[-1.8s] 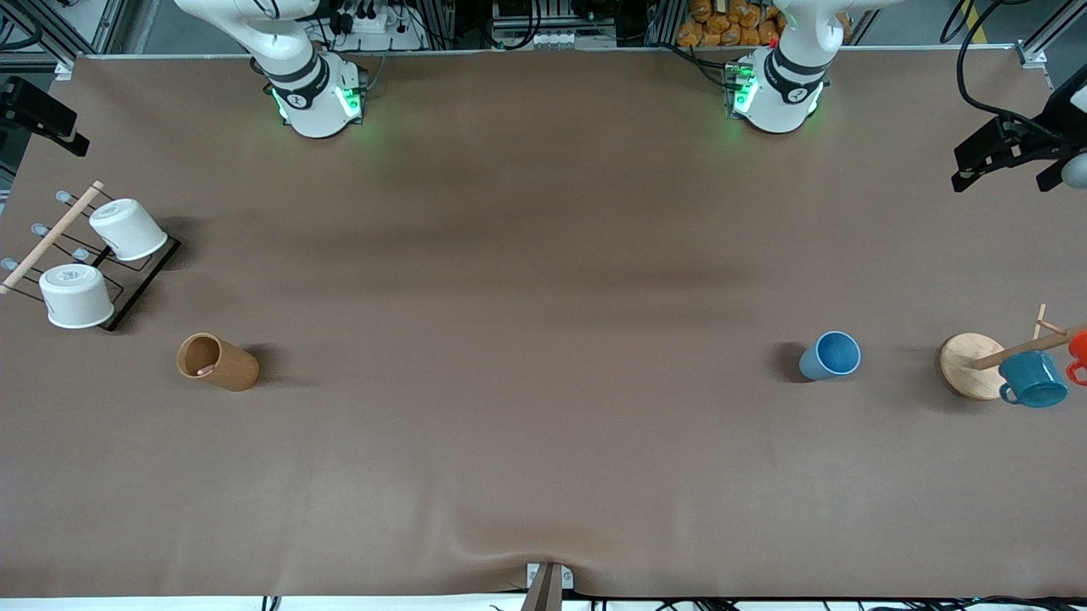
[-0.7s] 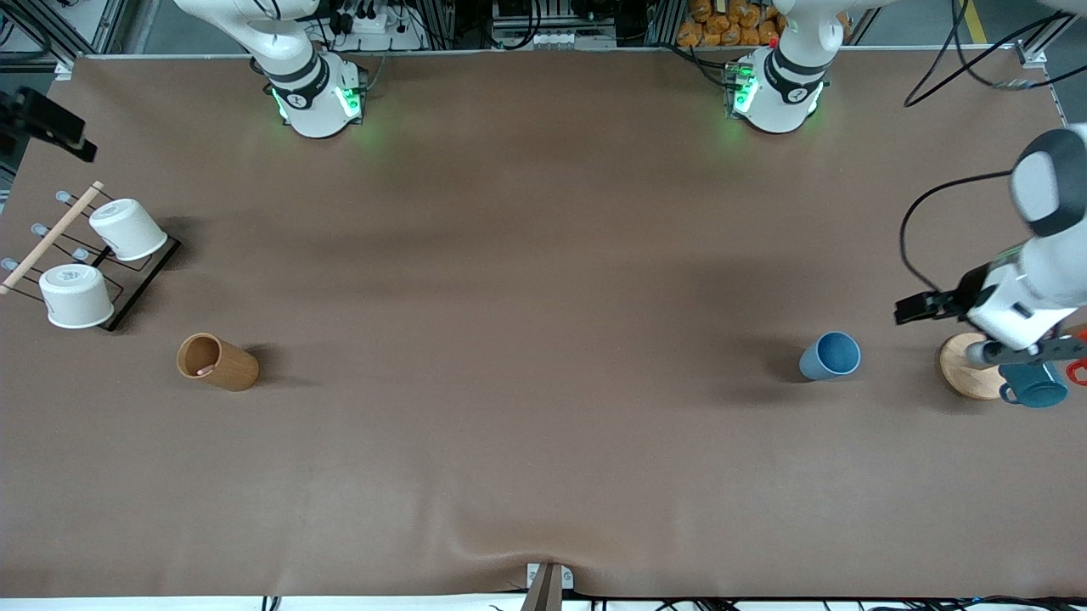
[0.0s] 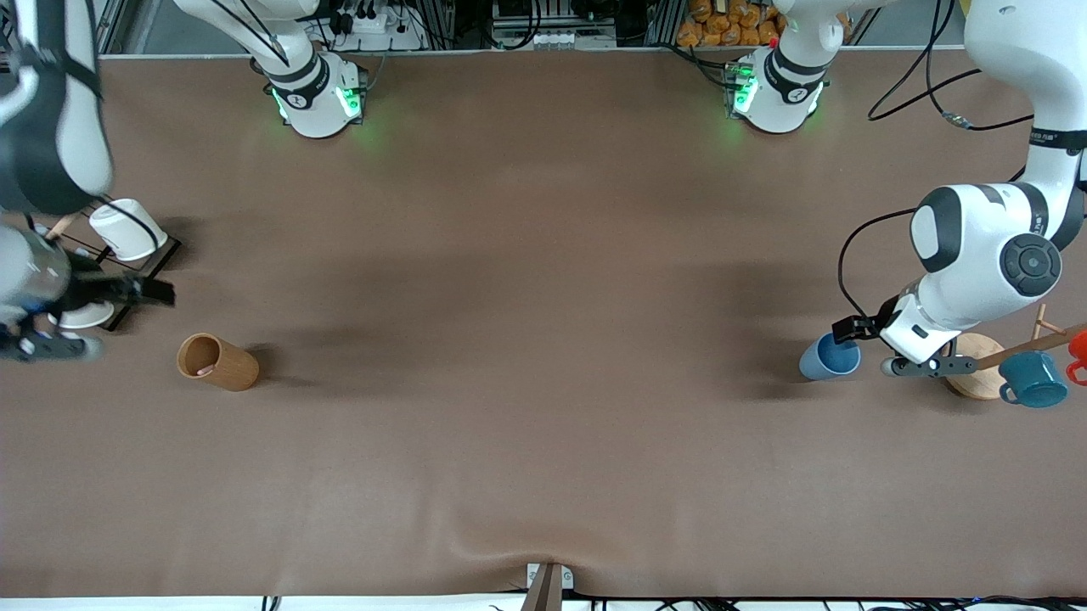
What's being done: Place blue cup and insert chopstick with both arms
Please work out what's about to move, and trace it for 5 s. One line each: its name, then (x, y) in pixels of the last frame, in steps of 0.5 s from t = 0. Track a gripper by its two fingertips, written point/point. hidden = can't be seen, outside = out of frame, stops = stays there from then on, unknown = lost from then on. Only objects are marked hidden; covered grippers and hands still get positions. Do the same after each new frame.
blue cup: (831, 356) (831, 356) (831, 356) (752, 333) (674, 310) (595, 287) (560, 290) stops
brown wooden cup: (217, 362) (217, 362) (217, 362) (217, 362) (217, 362) (217, 362) (236, 346) (236, 346) (236, 344) hidden (236, 343)
pink chopstick: (209, 368) (209, 368) (209, 368) (209, 368) (209, 368) (209, 368) (216, 353) (216, 353) (217, 348) hidden (413, 333)
robot's left gripper: (839, 340)/(886, 338) (839, 346)/(876, 344) (846, 350)/(858, 349) (831, 351)/(833, 351) (735, 324)/(738, 324) (614, 278)/(617, 277) (580, 282)/(583, 281) (562, 276)/(565, 275) (554, 295)/(588, 284) (652, 320)/(703, 299) (767, 306)/(827, 286)
robot's right gripper: (106, 299)/(169, 299) (146, 354)/(205, 343) (168, 369)/(224, 358) (173, 372)/(227, 365) (189, 371)/(217, 367) (195, 370)/(216, 368) (204, 371)/(211, 371) (200, 371)/(207, 370) (184, 356)/(192, 355) (220, 355)/(228, 353) (362, 335)/(370, 332)

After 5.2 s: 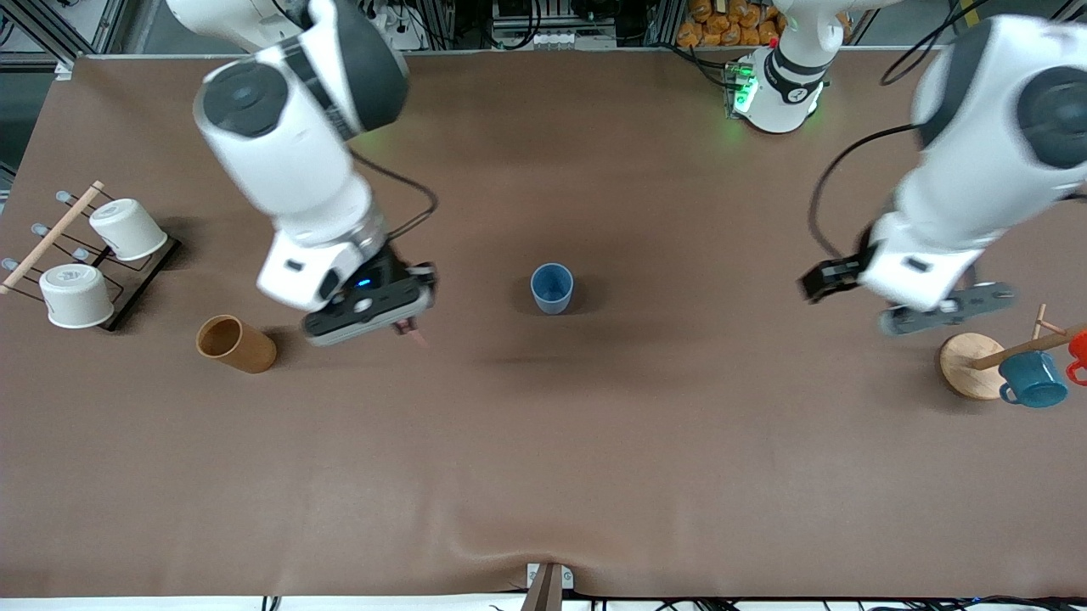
pink chopstick: (413, 333) (494, 297) (552, 272) (557, 277) (554, 290) (555, 298) stops
robot's left gripper: (814, 297)/(878, 280) (912, 227)/(982, 218) (918, 200)/(988, 190) (918, 205)/(987, 195) (917, 207)/(985, 197) (908, 206)/(977, 198) (908, 206)/(977, 198) (908, 206)/(977, 198) (906, 206)/(975, 198) stops
robot's right gripper: (403, 329)/(411, 326) (513, 282)/(521, 279) (548, 258)/(555, 256) (557, 261)/(564, 259) (549, 277)/(555, 276) (549, 282)/(555, 281) (536, 285)/(567, 279) (510, 286)/(564, 277) (331, 310)/(397, 300) (112, 262)/(189, 259) (11, 216)/(90, 214)

